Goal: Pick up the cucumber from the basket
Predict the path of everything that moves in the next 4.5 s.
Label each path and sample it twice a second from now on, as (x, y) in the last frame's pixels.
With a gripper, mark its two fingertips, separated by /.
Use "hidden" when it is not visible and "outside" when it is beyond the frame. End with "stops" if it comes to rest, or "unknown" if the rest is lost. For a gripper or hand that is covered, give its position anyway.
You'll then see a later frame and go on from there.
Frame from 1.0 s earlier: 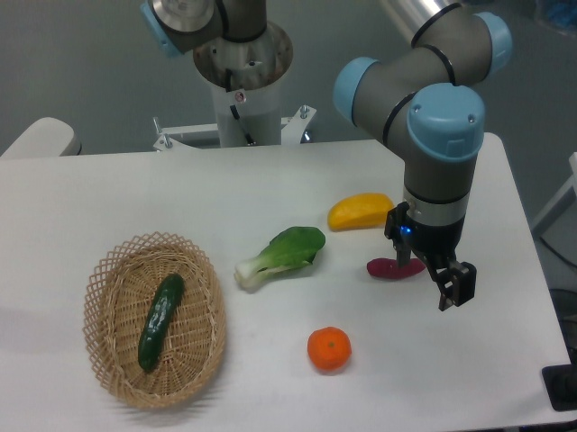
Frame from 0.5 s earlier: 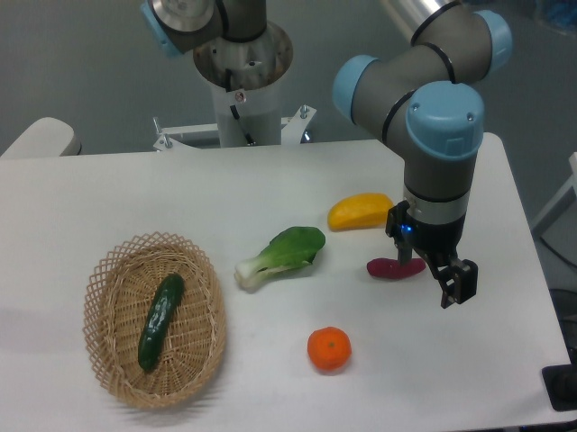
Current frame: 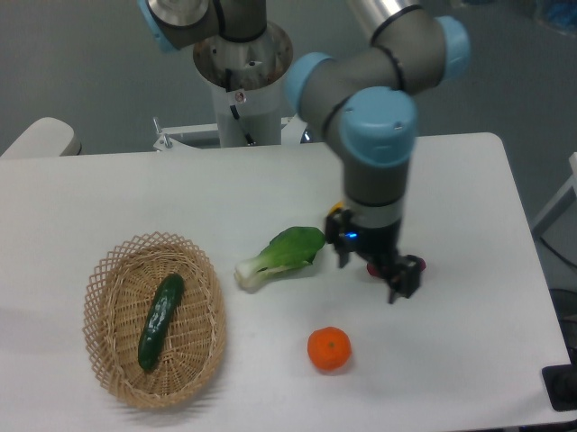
dark green cucumber: (160, 322) (160, 322) (160, 322) (160, 322) (160, 322) (160, 322) (164, 324) (207, 330) (296, 336) (372, 329)
gripper: (396, 297)/(349, 265) (284, 295)/(233, 276) (214, 294)/(164, 281) (183, 309)/(137, 292) (182, 320)/(138, 303) (171, 321)/(153, 313) (166, 322)/(157, 318) (209, 326)/(199, 321) (309, 337)/(298, 330) (397, 327)/(387, 319)

